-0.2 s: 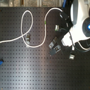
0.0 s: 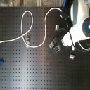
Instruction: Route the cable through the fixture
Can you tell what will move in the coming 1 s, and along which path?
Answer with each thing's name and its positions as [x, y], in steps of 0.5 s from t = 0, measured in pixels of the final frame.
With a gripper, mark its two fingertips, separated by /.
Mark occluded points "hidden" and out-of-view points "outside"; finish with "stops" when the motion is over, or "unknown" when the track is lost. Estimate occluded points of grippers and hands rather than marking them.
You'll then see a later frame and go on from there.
robot gripper: [67, 30]/[68, 32] [67, 31]/[69, 32] [68, 32]/[70, 34]

